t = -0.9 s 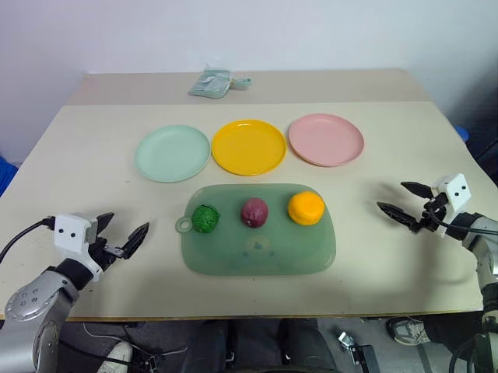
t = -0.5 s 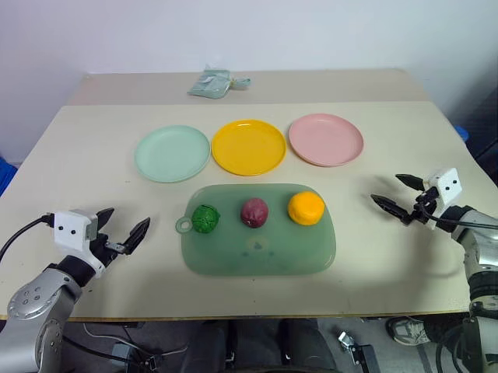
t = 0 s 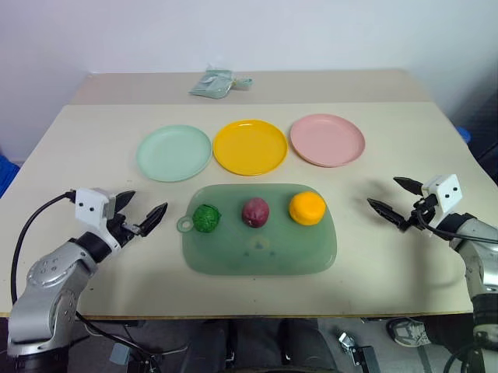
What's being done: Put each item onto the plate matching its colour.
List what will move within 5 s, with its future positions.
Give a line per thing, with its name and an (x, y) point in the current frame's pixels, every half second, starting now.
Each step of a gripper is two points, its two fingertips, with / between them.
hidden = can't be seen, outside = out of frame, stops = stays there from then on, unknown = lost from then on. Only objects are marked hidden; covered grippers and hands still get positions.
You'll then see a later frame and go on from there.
green round vegetable: (205, 218) (205, 218) (188, 195) (171, 172) (159, 158) (156, 159) (156, 159) (149, 162) (160, 158) (156, 159) (156, 159)
purple passion fruit: (254, 212) (254, 212) (256, 212) (257, 211) (257, 211) (255, 211) (248, 186) (329, 134) (345, 149) stops
left gripper: (135, 191)/(167, 203) (197, 200)/(212, 228) (178, 178)/(199, 201) (159, 157)/(186, 175) (174, 170)/(198, 194) (190, 206)/(210, 237) (192, 210)/(210, 242) (199, 204)/(219, 235) (205, 209)/(224, 241) (209, 205)/(227, 238) (207, 206)/(226, 238)
right gripper: (366, 199)/(393, 178) (336, 233)/(356, 200) (316, 224)/(336, 192) (297, 216)/(316, 184) (271, 219)/(286, 185) (243, 224)/(257, 191) (234, 196)/(251, 171) (316, 138)/(327, 123) (303, 171)/(325, 145) (299, 198)/(305, 186) (295, 201)/(305, 184)

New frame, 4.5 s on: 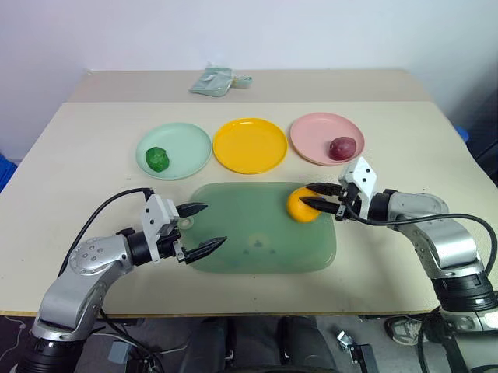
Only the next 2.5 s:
orange fruit: (305, 204) (303, 201) (301, 197) (288, 175) (263, 162) (243, 151)
left gripper: (209, 205)/(227, 238) (207, 206)/(226, 238) (206, 207)/(225, 239) (198, 207)/(220, 236) (169, 196)/(198, 218) (130, 192)/(166, 204)
right gripper: (299, 198)/(305, 186) (295, 201)/(305, 184) (292, 203)/(305, 181) (284, 187)/(304, 161) (301, 183)/(321, 158) (338, 190)/(360, 168)

